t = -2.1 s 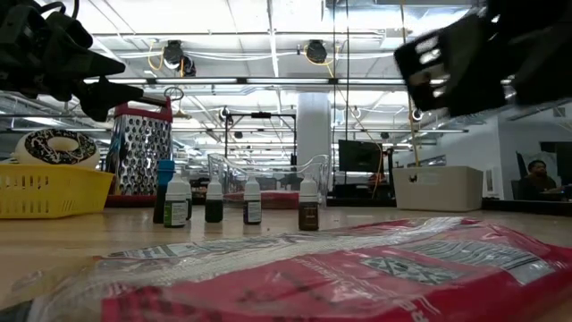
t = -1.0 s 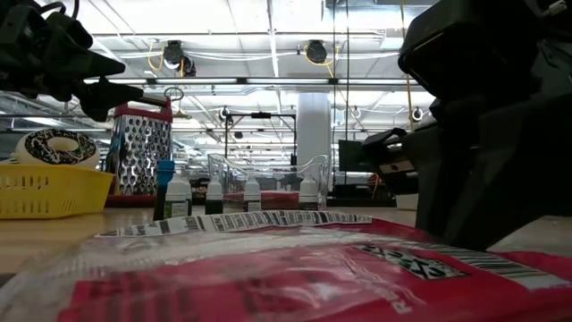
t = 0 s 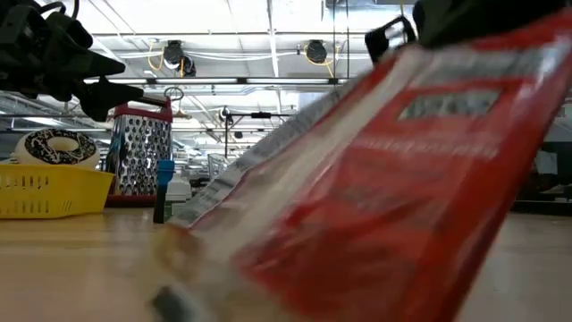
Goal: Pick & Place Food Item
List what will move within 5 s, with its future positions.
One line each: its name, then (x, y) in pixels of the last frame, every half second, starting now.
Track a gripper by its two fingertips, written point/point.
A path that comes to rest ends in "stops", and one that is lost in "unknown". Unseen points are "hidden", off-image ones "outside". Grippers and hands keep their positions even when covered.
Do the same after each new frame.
red and clear plastic packet: (371, 183) (375, 80) (289, 39) (272, 70) (272, 96) (265, 126) (249, 149) (251, 169) (260, 177) (275, 180) (273, 192)
robot's right gripper: (408, 54)/(408, 54) outside outside (292, 18)/(292, 18) (290, 66)/(290, 66) (271, 86)/(271, 86) (260, 112)/(260, 112) (267, 140)/(267, 140) (284, 156)/(284, 156) (297, 143)/(300, 142) (292, 69)/(299, 82)

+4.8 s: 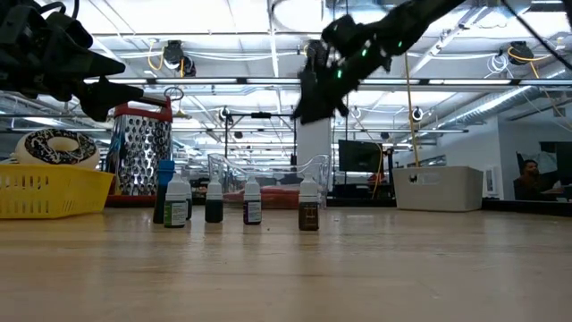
brown dropper bottle with white cap: (308, 204) (308, 204) (308, 204) (308, 204) (308, 204) (308, 204) (304, 200) (297, 169) (291, 100) (293, 88) (295, 93)
robot's left gripper: (142, 92)/(125, 69) (142, 92)/(125, 68) (142, 92)/(125, 69) (142, 92)/(125, 69) (142, 92)/(125, 69) (142, 92)/(125, 68) (142, 91)/(125, 68) (144, 64)/(126, 30) (151, 63)/(137, 27) (186, 82)/(177, 53) (260, 75)/(257, 51)
robot's right gripper: (292, 121)/(301, 125) outside/(336, 12) outside (391, 56)/(381, 84) (361, 209)/(360, 216) (304, 231)/(311, 229) (294, 232)/(297, 232) (277, 187)/(278, 187) (274, 107)/(275, 110) (281, 100)/(281, 103) (282, 108)/(283, 111)

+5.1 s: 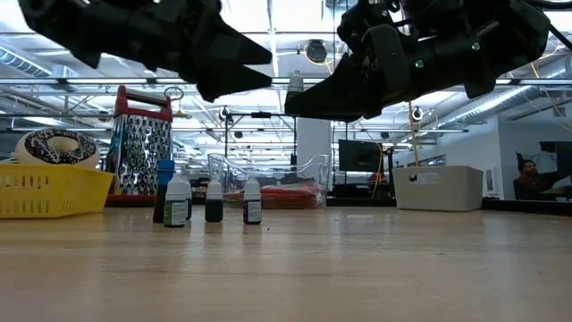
brown dropper bottle with white cap: (295, 94) (304, 107) (355, 114) (399, 134) hidden hidden hidden hidden hidden hidden hidden
robot's left gripper: (271, 78)/(270, 56) (281, 82)/(282, 60) (226, 63)/(228, 48) (187, 101)/(192, 85) (188, 98)/(193, 83) (187, 99)/(193, 83) (187, 99)/(193, 83) (187, 99)/(193, 83) (188, 99)/(193, 83) (184, 89)/(176, 66) (172, 149)/(165, 139)
robot's right gripper: (283, 111)/(284, 113) (292, 121)/(294, 124) (345, 121)/(347, 122) (395, 142)/(398, 143) (424, 165)/(429, 165) (432, 170)/(436, 170) (429, 170)/(438, 169) (414, 158)/(426, 160) (379, 99)/(378, 110) (391, 66)/(383, 81) (393, 68)/(386, 83)

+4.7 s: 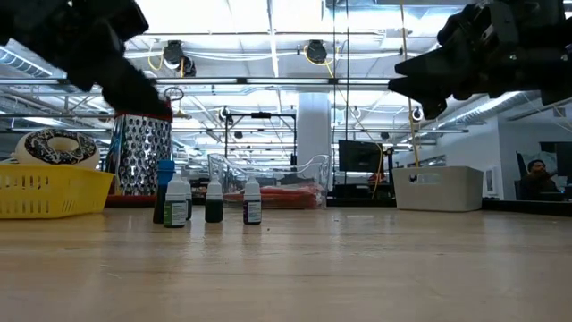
dark bottle with blue cap: (164, 192) (164, 192) (164, 192) (164, 192) (171, 185) (195, 151) (251, 80) (261, 75) stops
robot's left gripper: (175, 110)/(161, 90) (177, 162)/(169, 155) (178, 171)/(168, 167) (176, 172)/(171, 170) (179, 173)/(177, 171) (206, 133)/(204, 130) (256, 64)/(255, 61) (266, 59)/(266, 56) stops
robot's right gripper: (391, 71)/(384, 85) (393, 68)/(386, 83) (393, 70)/(386, 84) (393, 71)/(386, 85) (393, 72)/(386, 86) (393, 72)/(386, 86) (383, 61)/(376, 75) (300, 70)/(300, 86) (252, 71)/(258, 93) (251, 74)/(256, 87) (253, 78)/(255, 84)

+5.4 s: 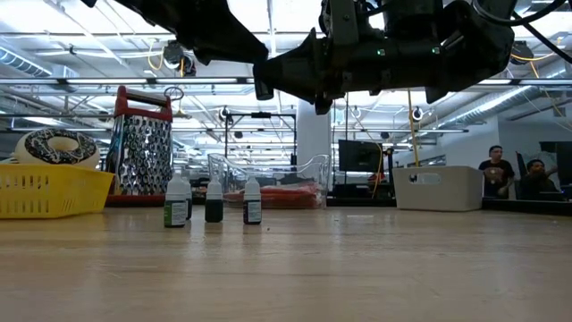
dark bottle with blue cap: (261, 72) (256, 50) (262, 49) (273, 60) (285, 70) (316, 91) (351, 111) (394, 141) hidden hidden hidden
robot's left gripper: (268, 56)/(268, 51) (261, 20)/(261, 13) (262, 11)/outside outside (235, 2)/outside (229, 36)/(234, 17) stops
robot's right gripper: (253, 78)/(254, 82) (253, 69)/(254, 73) (254, 83)/(255, 87) (255, 71)/(257, 75) (272, 71)/(273, 75) (308, 92)/(309, 95) (342, 113)/(343, 115) (387, 144)/(389, 145) (412, 155)/(415, 156) (418, 163)/(422, 163) (418, 168)/(426, 168)

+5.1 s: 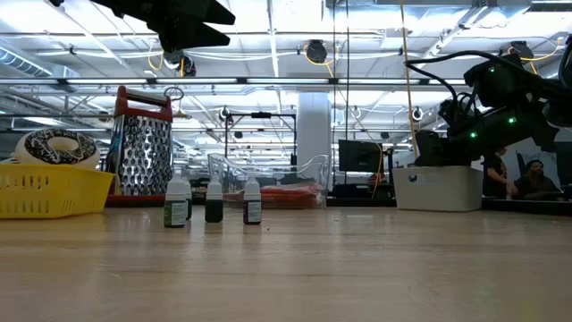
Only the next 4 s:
dark dropper bottle with white cap: (184, 198) (184, 198) (184, 198) (184, 198) (184, 198) (184, 198) (184, 198) (191, 185) (250, 111)
robot's left gripper: (230, 39)/(235, 20) (230, 39)/(235, 20) (230, 40)/(235, 20) (198, 97)/(191, 80) (192, 169)/(183, 171) (195, 202)/(189, 212) (193, 204)/(189, 211) (201, 195)/(199, 198) (261, 113)/(261, 112)
robot's right gripper: (417, 168)/(427, 168) (402, 143)/(412, 146) (380, 98)/(378, 110) (382, 88)/(378, 101) (382, 88)/(377, 100) (382, 88)/(377, 101) (382, 93)/(377, 105) (382, 91)/(377, 103) (353, 64)/(346, 76)

